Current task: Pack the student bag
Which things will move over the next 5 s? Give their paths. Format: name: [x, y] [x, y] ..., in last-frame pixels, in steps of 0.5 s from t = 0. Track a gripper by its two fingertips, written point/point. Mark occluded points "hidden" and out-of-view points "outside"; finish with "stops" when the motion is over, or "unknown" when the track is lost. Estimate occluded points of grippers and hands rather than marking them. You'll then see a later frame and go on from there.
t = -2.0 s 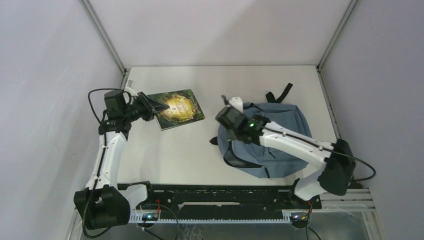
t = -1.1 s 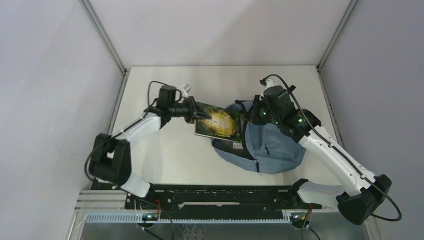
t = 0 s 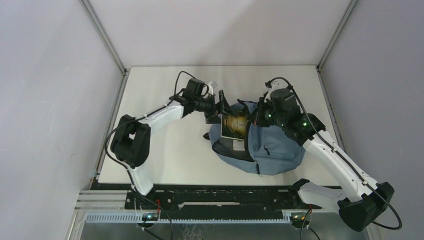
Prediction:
green and yellow book: [244, 129] [256, 131] [256, 131] hidden hidden [256, 131] [256, 131] hidden hidden hidden hidden
blue backpack: [258, 138] [258, 138] [258, 138] [256, 139] [256, 139] [256, 139] [255, 137] [255, 137] [255, 137] [253, 135] [249, 129]
robot's left gripper: [224, 122]/[235, 115] [235, 127]/[247, 121] [212, 122]/[227, 120] [189, 118]/[206, 119] [209, 126]/[225, 133] [216, 127]/[218, 128] [213, 115]/[217, 113] [213, 115]/[221, 112] [206, 109]/[216, 106] [207, 121]/[218, 122] [210, 132]/[216, 132]
robot's right gripper: [249, 117]/[249, 117] [247, 117]/[247, 117] [247, 119]/[247, 119] [229, 135]/[229, 135] [252, 128]/[252, 128] [252, 127]/[252, 127] [247, 134]/[247, 134] [234, 136]/[246, 136] [277, 135]/[290, 143] [273, 142]/[285, 151] [267, 142]/[270, 144]

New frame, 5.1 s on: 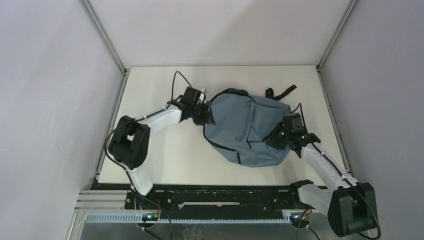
robot's left gripper: [209, 124]/[215, 123] [200, 107]/[209, 106] [196, 123]/[206, 124] [198, 126]/[207, 127] [203, 133]/[212, 136] [218, 154]/[227, 157] [222, 158]/[230, 159] [227, 154]/[233, 155] [227, 152]/[227, 152] [225, 145]/[225, 145] [226, 150]/[226, 150]
robot's right gripper: [263, 141]/[265, 142] [260, 136]/[269, 141] [249, 135]/[251, 136] [236, 120]/[238, 120] [244, 117]/[247, 118] [258, 133]/[264, 135] [261, 135]/[267, 137] [261, 138]/[267, 140] [259, 141]/[266, 143] [244, 153]/[252, 153] [235, 151]/[243, 147]

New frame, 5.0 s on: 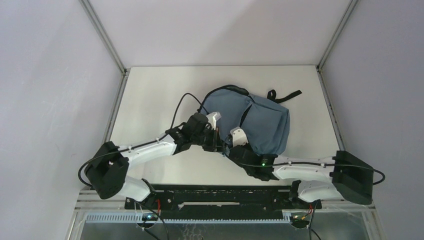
blue backpack: [244, 126] [246, 129] [248, 132] [249, 134] [250, 136] [252, 138] [254, 137] [256, 137] [257, 142] stops
robot's left gripper: [226, 150]/[226, 150] [207, 134]/[207, 134] [198, 133]/[198, 133] [198, 136]/[198, 136] [199, 137]/[199, 137] [203, 131]/[203, 131] [208, 122]/[208, 122] [211, 122]/[211, 122] [213, 125]/[213, 125] [218, 133]/[218, 133] [223, 124]/[223, 124]
robot's right gripper: [236, 150]/[242, 147] [244, 150]/[244, 150] [240, 154]/[253, 150] [206, 146]/[216, 138] [212, 152]/[212, 152] [230, 169]/[230, 169] [228, 178]/[245, 167] [210, 146]/[228, 139] [218, 156]/[218, 156] [233, 178]/[236, 176] [228, 154]/[242, 149]

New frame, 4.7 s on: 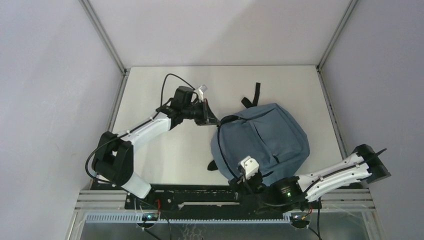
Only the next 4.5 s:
blue backpack: [260, 143] [260, 143] [257, 140] [255, 135] [255, 133] [255, 134] [256, 136] [258, 134] [264, 119] [272, 99]
robot's left gripper: [220, 123]/[220, 123] [219, 123]/[219, 123] [212, 127]/[212, 127] [218, 150]/[218, 150] [220, 146]/[220, 146] [215, 139]/[215, 139] [219, 123]/[219, 123] [220, 109]/[227, 107] [183, 105]/[198, 107] [160, 121]/[179, 119]
robot's right gripper: [230, 180]/[243, 170] [239, 141]/[252, 143] [276, 149]/[281, 154] [261, 119]/[273, 124] [226, 162]/[236, 153] [232, 157]/[232, 157] [237, 167]/[237, 167] [241, 162]/[241, 162] [251, 106]/[268, 111] [269, 117]/[286, 124]

